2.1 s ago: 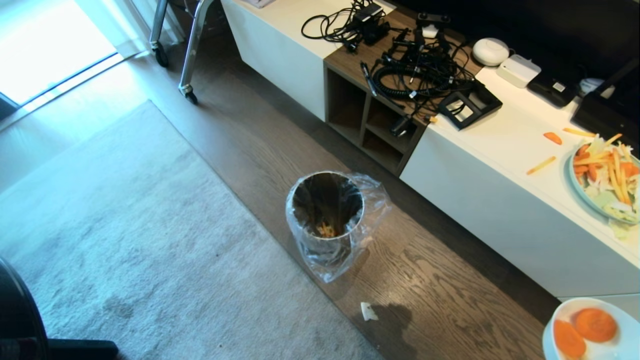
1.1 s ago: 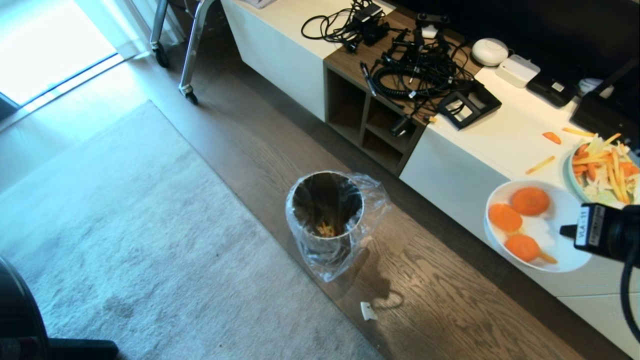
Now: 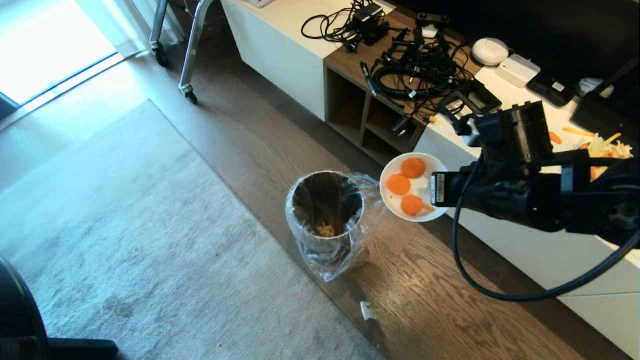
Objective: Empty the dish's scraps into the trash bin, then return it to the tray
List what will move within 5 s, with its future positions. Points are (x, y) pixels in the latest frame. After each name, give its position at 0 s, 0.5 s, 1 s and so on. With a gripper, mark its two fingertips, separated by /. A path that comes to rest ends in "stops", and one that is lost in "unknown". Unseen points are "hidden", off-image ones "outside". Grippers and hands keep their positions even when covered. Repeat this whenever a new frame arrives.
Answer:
white bowl: (415, 187) (394, 180) (378, 175) (362, 171) (349, 167) (342, 164) (327, 161) (321, 160) (325, 159) stops
round carrot slice: (413, 168) (388, 159) hidden hidden hidden hidden hidden (329, 164) (332, 166) (330, 161) (336, 187)
round carrot slice: (399, 184) (380, 177) (366, 175) (353, 173) (342, 171) (334, 168) (321, 164) (315, 162) (318, 161) (317, 157) (327, 169)
round carrot slice: (412, 205) (397, 193) (389, 214) (383, 244) (379, 280) (392, 330) (400, 344) stops
robot's right gripper: (439, 184)/(441, 184) (414, 167)/(415, 167) (395, 147)/(396, 146) (373, 139)/(374, 138) (365, 142)/(366, 141) (359, 140)/(361, 138) (338, 136)/(339, 135) (330, 136)/(331, 135) (332, 136)/(333, 135) (330, 134)/(331, 132) (332, 126)/(332, 124)

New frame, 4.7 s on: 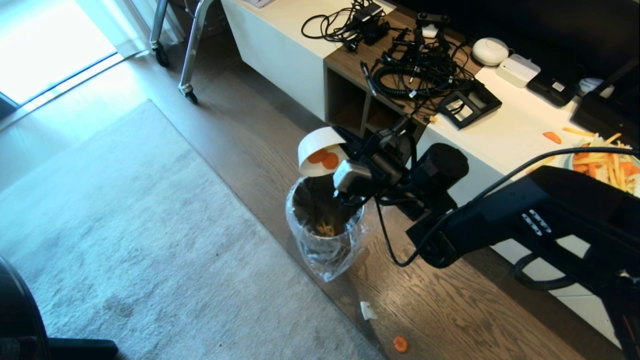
white bowl: (325, 153) (329, 157) (331, 154) (330, 141) (338, 125) (379, 126) (467, 153) (559, 189) (606, 237) (621, 291) (636, 345)
round carrot slice: (330, 160) (339, 200) (342, 226) (336, 230) stops
round carrot slice: (317, 156) (331, 175) (338, 197) (332, 222) (330, 234) stops
robot's right gripper: (332, 129)/(333, 127) (335, 130)/(336, 128) (334, 134)/(335, 133) (334, 121)/(335, 119) (345, 88)/(346, 86) (387, 98)/(389, 97) (487, 127)/(489, 125) (614, 168)/(617, 167) outside outside outside

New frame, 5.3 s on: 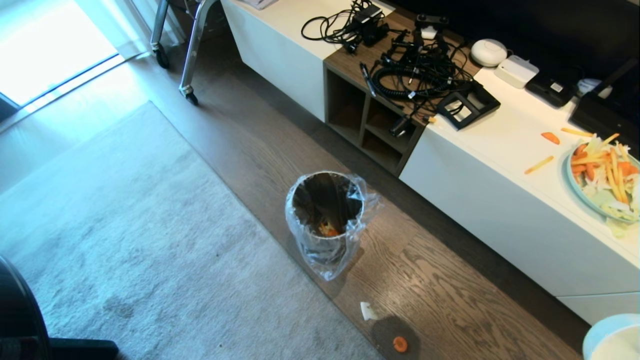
white bowl: (636, 359) (621, 359) (616, 359) (622, 359) stops

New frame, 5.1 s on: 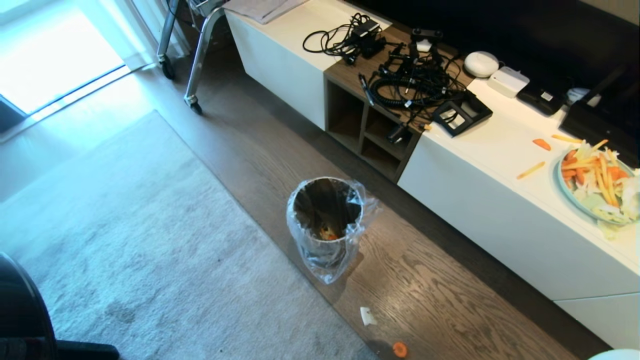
round carrot slice: (400, 349) (399, 359) hidden hidden hidden hidden hidden hidden hidden (387, 327) (386, 326)

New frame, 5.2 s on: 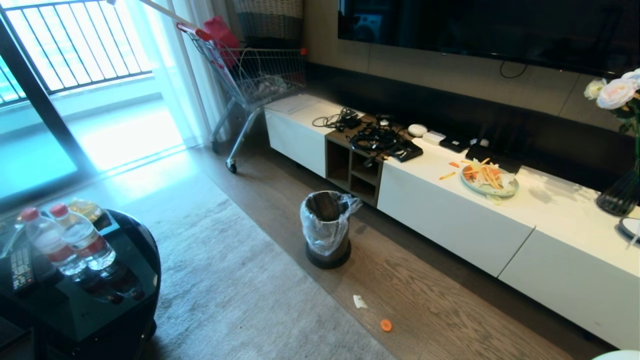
round carrot slice: (386, 325) (404, 332) (423, 339) (440, 345) hidden hidden hidden hidden hidden hidden hidden

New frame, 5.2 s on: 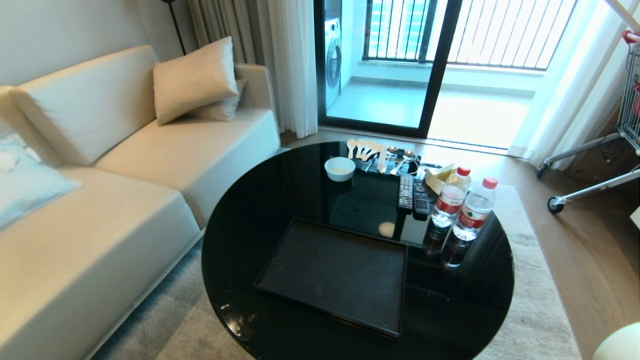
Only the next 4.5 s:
white bowl: (639, 359) (596, 312) (482, 258) (439, 262) (396, 266) (362, 270) (364, 273) stops
robot's right gripper: outside (607, 278)/(610, 277) (488, 240)/(489, 239) (407, 248)/(408, 248) (383, 262)/(384, 262) (382, 271)/(384, 271) (384, 273)/(385, 274) (375, 272)/(396, 275) (370, 255)/(403, 262) (384, 229)/(425, 231)

